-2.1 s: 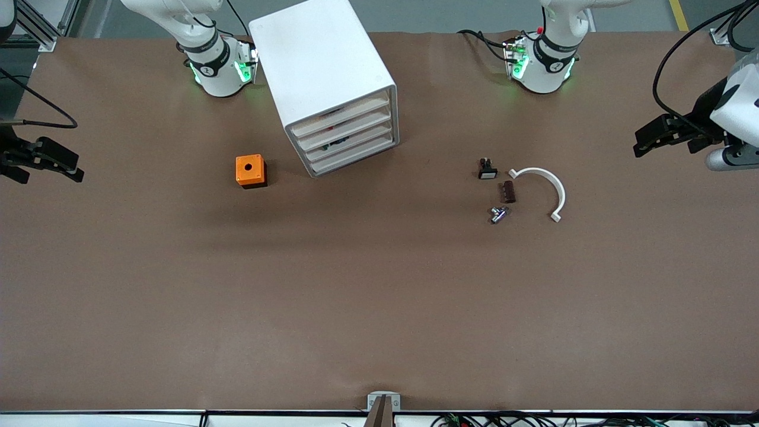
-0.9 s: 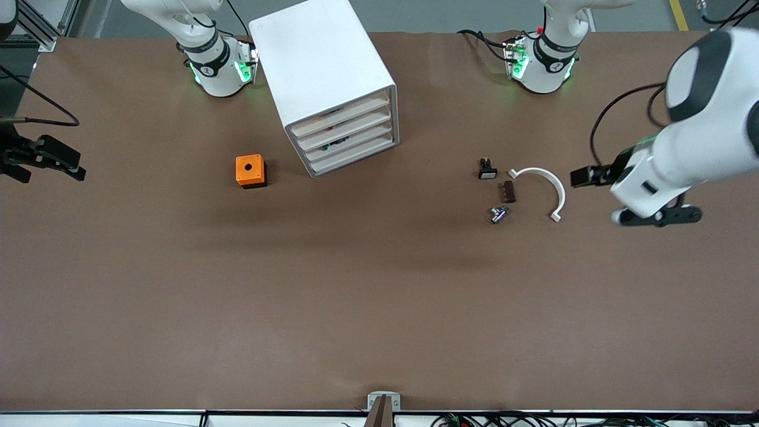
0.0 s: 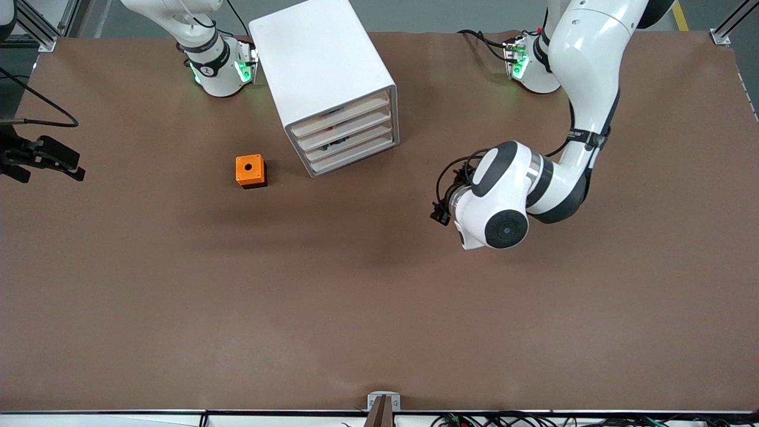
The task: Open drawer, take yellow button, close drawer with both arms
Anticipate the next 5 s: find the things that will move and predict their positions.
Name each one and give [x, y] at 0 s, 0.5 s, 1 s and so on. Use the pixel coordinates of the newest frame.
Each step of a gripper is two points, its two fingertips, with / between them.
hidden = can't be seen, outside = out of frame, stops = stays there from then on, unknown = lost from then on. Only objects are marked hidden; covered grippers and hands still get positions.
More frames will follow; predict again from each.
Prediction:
white top drawer: [325, 69] [325, 69] [325, 69] [325, 69] [325, 69] [325, 69] [325, 69] [336, 95] [350, 127] [349, 134] [349, 134]
robot's left gripper: [437, 203]/[456, 173] [415, 190]/[422, 156] [400, 181]/[401, 148] [384, 171]/[383, 142] [358, 143]/[356, 116] [356, 134]/[353, 113] [353, 124]/[349, 109] [353, 123]/[352, 119] [379, 164]/[378, 160] [387, 178]/[384, 166] [425, 215]/[422, 183]
robot's right gripper: [30, 178]/[81, 176] [30, 178]/[81, 176] [31, 178]/[81, 176] [31, 178]/[81, 176] [31, 178]/[81, 176] [31, 178]/[81, 176] [31, 178]/[81, 176] [32, 178]/[83, 176] [39, 180]/[90, 178] [70, 189]/[118, 190] [141, 182]/[186, 189]

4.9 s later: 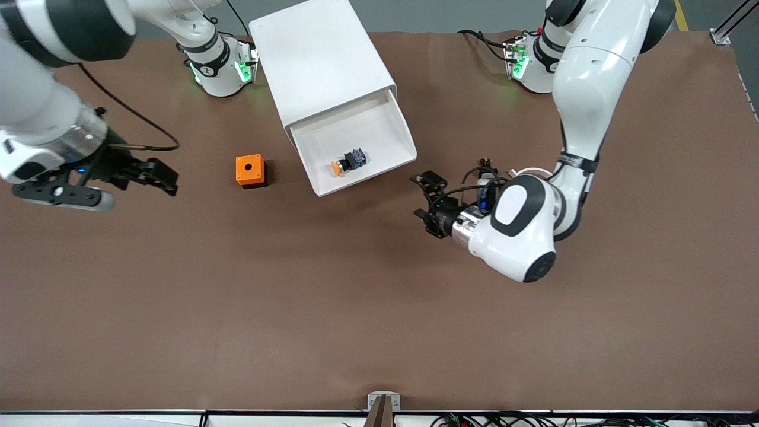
white top drawer: [349, 134] [349, 134] [349, 134] [349, 134] [349, 134] [349, 134] [349, 134] [349, 134] [349, 134] [347, 129] [339, 106]
yellow button with black body: [349, 163] [349, 163] [349, 163] [349, 163] [349, 163] [349, 163] [349, 163] [340, 164] [269, 180] [140, 217] [86, 246]
robot's left gripper: [416, 209]/[412, 178] [484, 242]/[490, 205] [526, 254]/[541, 220] [530, 255]/[548, 222] [526, 253]/[548, 222] [514, 250]/[540, 222] [503, 250]/[531, 224] [486, 241]/[517, 218] [423, 219]/[456, 204] [375, 179]/[408, 171] [359, 156]/[392, 149]
robot's right gripper: [126, 186]/[172, 191] [229, 150]/[267, 169] [301, 137]/[328, 165] [328, 140]/[352, 168] [334, 143]/[356, 171] [336, 145]/[358, 174] [345, 152]/[356, 166] [346, 151]/[357, 164] [272, 162]/[287, 174] [122, 205]/[143, 210] [76, 241]/[96, 240]

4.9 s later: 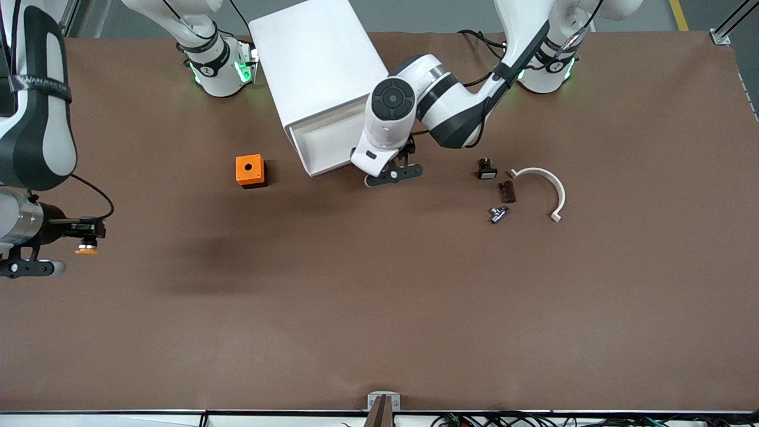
white top drawer: [342, 115] [331, 84] [328, 76] [325, 69] stops
yellow button with black body: [88, 241] [83, 259] [105, 256] [127, 253] stops
robot's left gripper: [364, 164]/[397, 156] [352, 136]/[384, 130] [348, 126]/[380, 120] [360, 154]/[393, 144] [442, 218]/[475, 202] [523, 231]/[558, 214] [590, 198]/[633, 185] [625, 160]/[674, 150] [639, 135]/[688, 127] [633, 141]/[682, 134] [635, 142]/[685, 137]
robot's right gripper: [82, 232]/[102, 233] [76, 255]/[94, 254] [111, 252]/[126, 251] [118, 251]/[133, 251] [115, 252]/[135, 252] [104, 259]/[137, 260] [95, 242]/[135, 243] [89, 217]/[132, 216] [68, 196]/[115, 195] [48, 182]/[97, 182] [38, 178]/[87, 179]

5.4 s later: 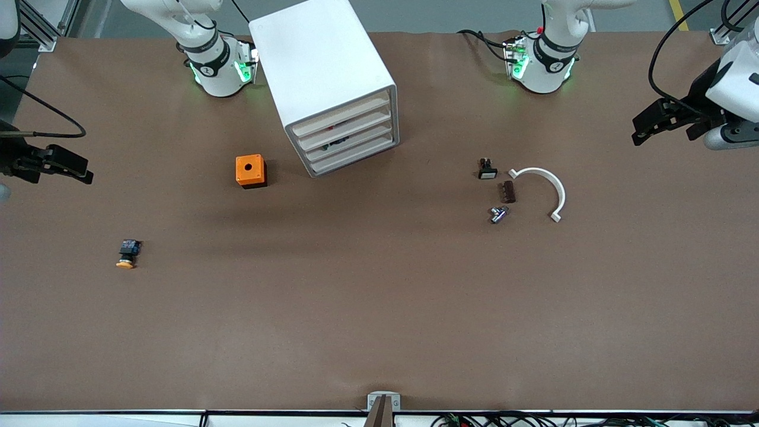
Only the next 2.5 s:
robot's left gripper: [635, 142]/[685, 137] [634, 144]/[684, 139] [634, 152]/[683, 147] [632, 158]/[681, 154] [636, 156]/[686, 152] [636, 151]/[686, 146]

